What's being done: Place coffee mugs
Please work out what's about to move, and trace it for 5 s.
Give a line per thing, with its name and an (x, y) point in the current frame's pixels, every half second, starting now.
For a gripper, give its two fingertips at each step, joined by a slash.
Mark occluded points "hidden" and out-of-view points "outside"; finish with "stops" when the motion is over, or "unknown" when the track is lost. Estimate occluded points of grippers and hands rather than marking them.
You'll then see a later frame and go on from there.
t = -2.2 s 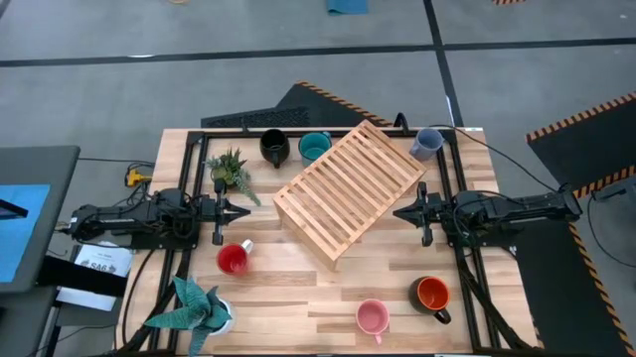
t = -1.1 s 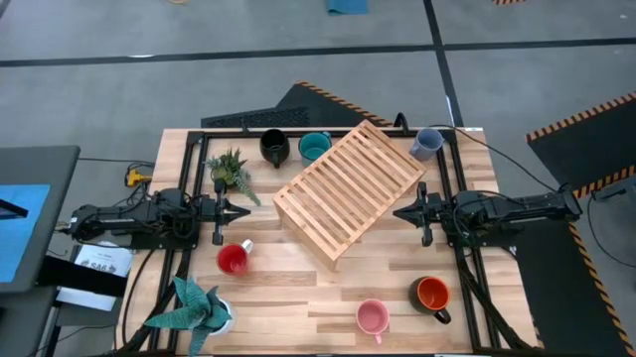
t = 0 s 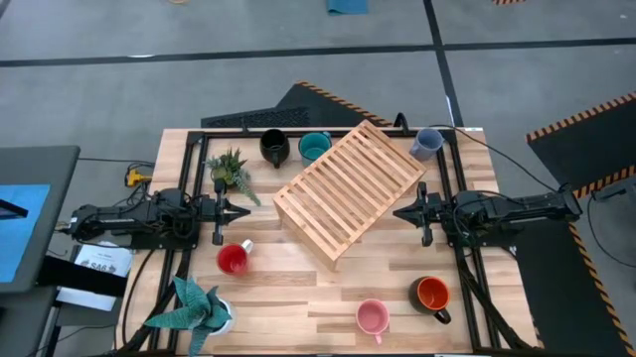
robot's right gripper: (393, 214)/(393, 213) (393, 214)/(393, 213) (393, 214)/(393, 213) (393, 214)/(393, 213) (393, 214)/(393, 213) (393, 214)/(393, 213) (393, 214)/(393, 213) (393, 214)/(393, 213) (393, 213)/(393, 212) (420, 143)/(420, 142) (440, 123)/(452, 124)

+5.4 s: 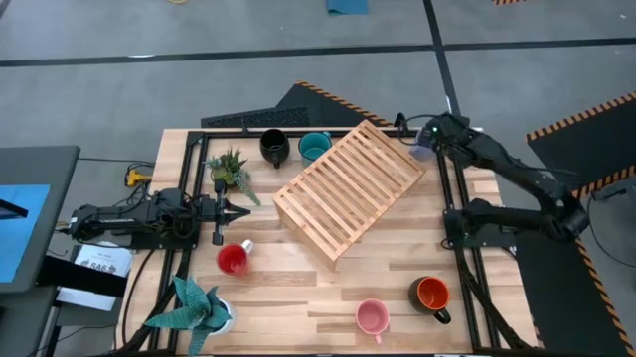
lavender blue mug: (426, 144) (426, 144) (426, 144) (426, 144) (426, 141) (421, 126) (391, 130) (369, 138) stops
robot's right gripper: (437, 136)/(451, 140) (434, 144)/(446, 150) (427, 145)/(438, 151) (429, 147)/(438, 152) (435, 144)/(437, 145) (438, 119)/(440, 120) (393, 122)/(395, 121) (375, 127)/(377, 126) stops

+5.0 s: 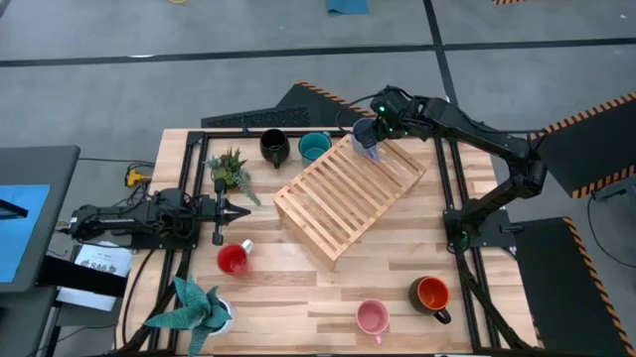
robot's right gripper: (372, 129)/(376, 127) (367, 125)/(380, 119) (392, 143)/(404, 134) (398, 182)/(406, 172) (386, 197)/(391, 182) (386, 196)/(390, 181) (386, 231)/(386, 215) (384, 303)/(384, 287) (380, 308)/(383, 292) (378, 310)/(382, 294) (375, 303)/(377, 294)

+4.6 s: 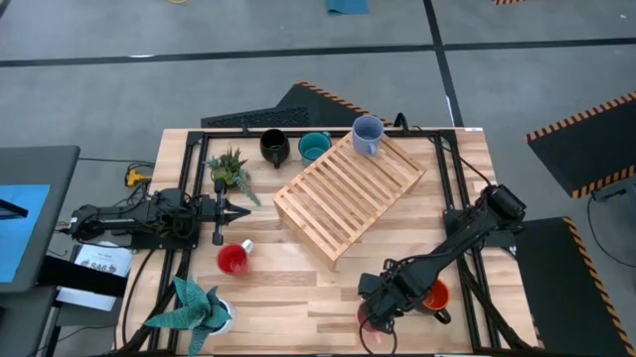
pink mug: (373, 318) (373, 318) (383, 321) (383, 234) (389, 173) (397, 159) stops
robot's right gripper: (377, 309)/(381, 293) (376, 301)/(377, 296) (381, 307)/(382, 305) (385, 240)/(386, 238) (402, 157)/(403, 156) (409, 151)/(410, 151) (414, 150)/(415, 150) (410, 147)/(412, 147) (407, 150)/(410, 149) (407, 150)/(410, 149) (403, 150)/(414, 145)

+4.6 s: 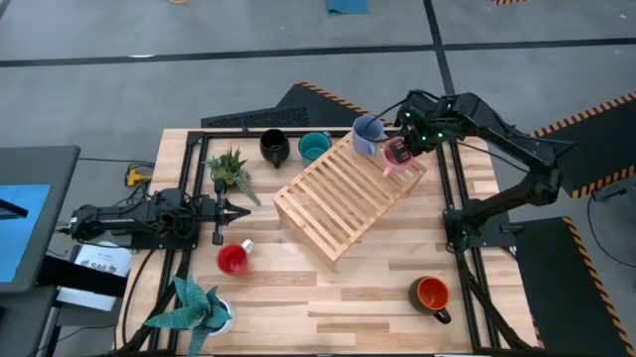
robot's left gripper: (250, 213)/(250, 213) (250, 213)/(250, 213) (250, 213)/(250, 213) (250, 213)/(250, 213) (250, 213)/(250, 213) (250, 213)/(250, 213) (246, 208)/(246, 208) (251, 212)/(248, 221) (240, 229)/(238, 244) (236, 244)/(234, 259) (233, 248)/(233, 262)
robot's right gripper: (407, 150)/(410, 149) (404, 148)/(416, 142) (399, 132)/(411, 125) (401, 174)/(409, 161) (394, 213)/(400, 197) (401, 233)/(405, 216) (398, 236)/(401, 220) stops

